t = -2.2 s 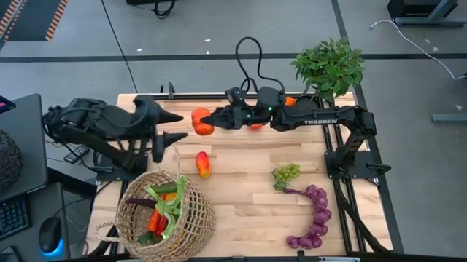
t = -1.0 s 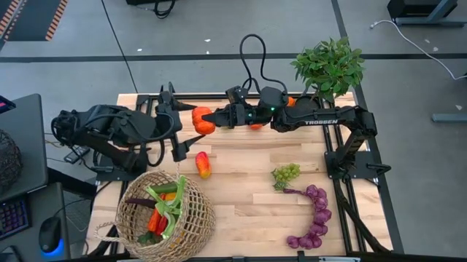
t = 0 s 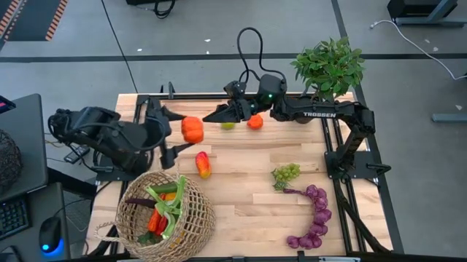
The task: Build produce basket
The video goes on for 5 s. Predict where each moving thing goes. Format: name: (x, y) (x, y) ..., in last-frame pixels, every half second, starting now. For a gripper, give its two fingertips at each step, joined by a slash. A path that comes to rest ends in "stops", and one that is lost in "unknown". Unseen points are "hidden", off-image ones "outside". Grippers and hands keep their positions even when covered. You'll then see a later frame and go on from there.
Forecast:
orange bell pepper: (192, 130) (172, 157) (156, 180) (143, 198) (148, 204) (154, 211) (155, 214) (158, 216) (169, 213) (166, 207) (158, 214)
green celery stalks: (169, 207) (169, 207) (168, 207) (167, 210) (167, 210) (168, 210) (169, 209) (171, 207) (179, 202) (177, 201) (174, 203)
robot's left gripper: (188, 117)/(195, 141) (161, 159)/(162, 180) (153, 171)/(155, 192) (140, 189)/(140, 212) (135, 206)/(132, 229) (141, 206)/(141, 229) (147, 203)/(148, 224) (161, 208)/(162, 229) (168, 204)/(170, 225) (164, 199)/(167, 219) (153, 203)/(153, 226)
robot's right gripper: (211, 119)/(203, 121) (210, 127)/(205, 128) (210, 129)/(205, 129) (210, 131)/(205, 130) (211, 136)/(205, 135) (203, 147)/(202, 138) (198, 140)/(200, 124) (200, 140)/(203, 126) stops

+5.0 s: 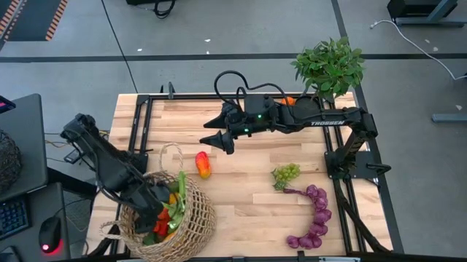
orange bell pepper: (158, 214) (160, 221) (153, 229) (148, 233) stops
robot's left gripper: (153, 203)/(153, 226) (170, 201)/(169, 223) (171, 193)/(172, 214) (164, 201)/(164, 219) (170, 154)/(175, 171) (188, 124)/(203, 137) (191, 144)/(208, 153) (195, 154)/(211, 164) (193, 150)/(211, 157) (192, 161)/(210, 165) (193, 164)/(211, 166)
robot's right gripper: (200, 140)/(204, 127) (201, 141)/(205, 127) (202, 143)/(207, 130) (202, 138)/(207, 126) (206, 133)/(209, 121) (223, 123)/(226, 111) (256, 106)/(260, 93) (260, 114)/(264, 100) (259, 124)/(262, 109) stops

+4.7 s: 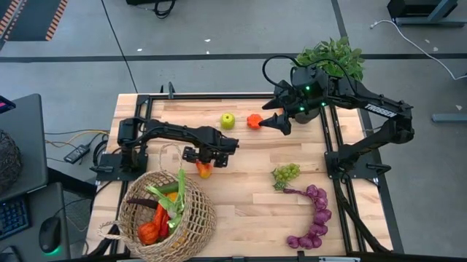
red-yellow mango: (204, 164) (207, 164) (210, 164) (213, 164) (219, 162) (225, 160) (210, 175) (192, 196) (179, 202) (167, 205) (156, 207)
robot's left gripper: (195, 162)/(213, 165) (196, 165)/(214, 168) (205, 161)/(222, 165) (208, 162)/(220, 166) (218, 155)/(229, 162) (225, 152)/(234, 163) (211, 166)/(214, 182) (195, 187)/(193, 205) (161, 215)/(155, 236) (168, 203)/(166, 224) (146, 191)/(151, 208)
robot's right gripper: (259, 125)/(262, 110) (259, 125)/(262, 110) (258, 123)/(261, 109) (257, 123)/(261, 109) (260, 124)/(264, 111) (271, 121)/(277, 109) (267, 138)/(276, 127) (255, 180)/(266, 170) (245, 219)/(256, 207) (248, 245)/(252, 228) (256, 256)/(258, 237)

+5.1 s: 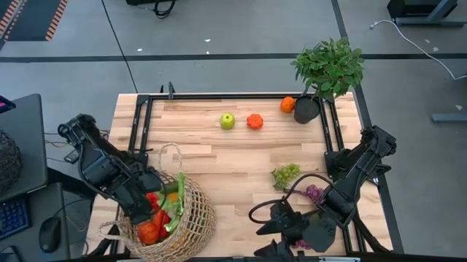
red-yellow mango: (153, 207) (156, 212) (158, 216) (160, 219) (161, 222) (162, 224) stops
robot's left gripper: (147, 191)/(151, 209) (148, 189)/(152, 207) (150, 187)/(154, 204) (159, 202)/(158, 224) (158, 201)/(161, 224) (174, 189)/(171, 213) (219, 150)/(217, 177) (234, 162)/(236, 189) (241, 161)/(242, 187) (235, 146)/(235, 171) (227, 141)/(228, 164)
robot's right gripper: (255, 254)/(258, 235) (249, 244)/(253, 226) (250, 245)/(254, 228) (252, 248)/(255, 230) (254, 247)/(257, 229) (256, 210)/(267, 195) (275, 188)/(286, 177) (283, 181)/(289, 168) (283, 182)/(285, 172) (263, 185)/(264, 183) (238, 170)/(238, 169)

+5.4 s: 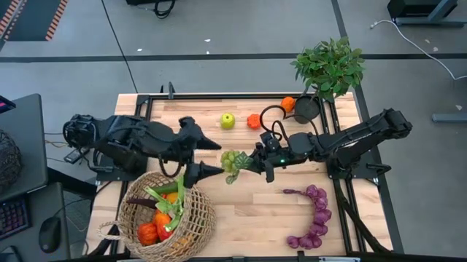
green grape bunch: (234, 164) (236, 161) (237, 159) (236, 155) (229, 147) (203, 151) (174, 175) (160, 192) (150, 206) (143, 215) (142, 217)
robot's left gripper: (222, 148)/(225, 170) (222, 141)/(223, 168) (232, 145)/(233, 172) (233, 148)/(235, 164) (219, 149)/(221, 157) (188, 149)/(190, 156) (162, 174)/(164, 180) (145, 195)/(147, 202) (139, 198)/(143, 214) (147, 190)/(151, 210) (175, 148)/(181, 168)
robot's right gripper: (236, 165)/(235, 164) (237, 163)/(236, 162) (239, 160)/(239, 159) (240, 161)/(238, 159) (241, 160)/(238, 158) (242, 165)/(239, 162) (242, 167)/(239, 164) (241, 169)/(238, 167) (241, 170)/(238, 168) (239, 176)/(237, 172) (239, 177)/(240, 167)

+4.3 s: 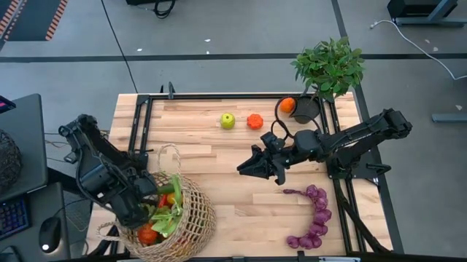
green apple: (228, 121) (228, 121) (228, 121) (228, 121) (228, 121) (228, 121) (228, 121) (228, 121) (228, 123) (227, 126) (222, 130)
robot's left gripper: (141, 194)/(146, 213) (165, 167)/(169, 188) (196, 125)/(205, 143) (217, 119)/(229, 133) (222, 115)/(230, 130) (229, 109)/(236, 122) (217, 111)/(228, 119) (220, 113)/(232, 120) (224, 119)/(236, 126) (225, 121)/(235, 126) (221, 120)/(228, 128)
robot's right gripper: (240, 172)/(237, 169) (239, 178)/(238, 170) (244, 169)/(248, 157) (268, 170)/(272, 156) (263, 150)/(274, 142) (258, 149)/(269, 140) (251, 139)/(261, 130) (249, 142)/(258, 132) (250, 145)/(258, 135) (252, 145)/(263, 138) (247, 148)/(259, 144)

